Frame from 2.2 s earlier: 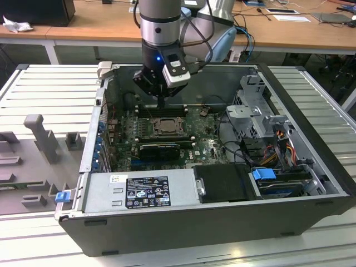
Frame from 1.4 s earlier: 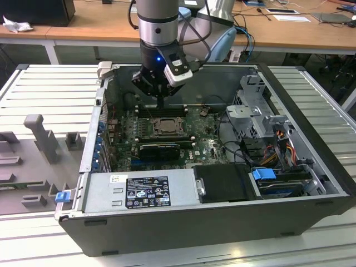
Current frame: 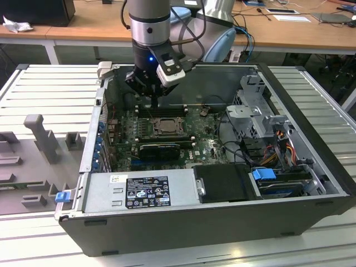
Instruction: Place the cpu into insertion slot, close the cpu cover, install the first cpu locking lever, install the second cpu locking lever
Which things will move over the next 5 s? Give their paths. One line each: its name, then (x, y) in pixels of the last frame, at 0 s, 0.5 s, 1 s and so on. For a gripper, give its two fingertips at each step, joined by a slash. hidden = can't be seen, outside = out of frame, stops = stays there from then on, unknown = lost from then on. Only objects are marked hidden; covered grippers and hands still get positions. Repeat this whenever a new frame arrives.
gripper: (154, 114)/(154, 114) (149, 115)/(148, 115) (144, 115)/(144, 115) (141, 116)/(141, 116) (138, 115)/(138, 115) (137, 113)/(137, 113) (137, 112)/(137, 112) (137, 111)/(137, 111) (138, 111)/(138, 111) (143, 111)/(143, 111) (145, 111)/(145, 111)

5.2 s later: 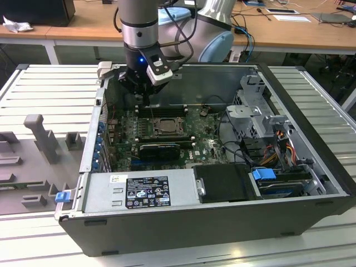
metal cpu locking lever: (151, 110) (152, 110) (153, 110) (157, 111) (162, 112) (165, 113) stops
gripper: (146, 111)/(146, 111) (147, 111)/(147, 111) (149, 111)/(148, 111) (150, 110)/(150, 111) (152, 110)/(151, 110) (152, 110)/(152, 110) (154, 110)/(154, 110) (156, 110)/(156, 110) (157, 111)/(157, 111) stops

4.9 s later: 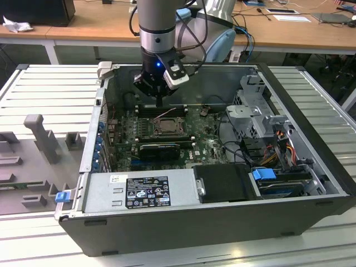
gripper: (159, 111)/(159, 111) (160, 111)/(160, 111) (160, 111)/(160, 111) (161, 111)/(161, 111) (161, 111)/(161, 111) (163, 111)/(163, 111) (164, 112)/(163, 112) (164, 112)/(164, 112) (165, 113)/(165, 113) (167, 114)/(167, 114) (169, 115)/(169, 115)

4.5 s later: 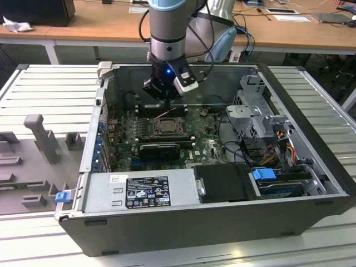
gripper: (167, 114)/(167, 114) (169, 115)/(169, 115) (171, 116)/(171, 116) (172, 117)/(171, 117) (172, 118)/(172, 118) (172, 120)/(172, 120) stops

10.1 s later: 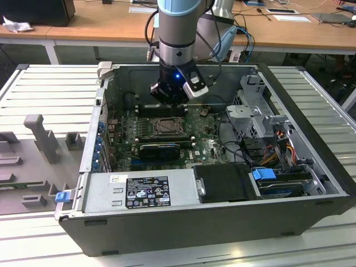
gripper: (174, 118)/(173, 118) (174, 119)/(174, 119) (174, 121)/(174, 121) (174, 122)/(174, 122) (175, 121)/(174, 121) (175, 122)/(175, 122) (175, 124)/(175, 124) (176, 123)/(175, 123) (176, 121)/(176, 121) (176, 125)/(176, 125) (176, 128)/(175, 128)

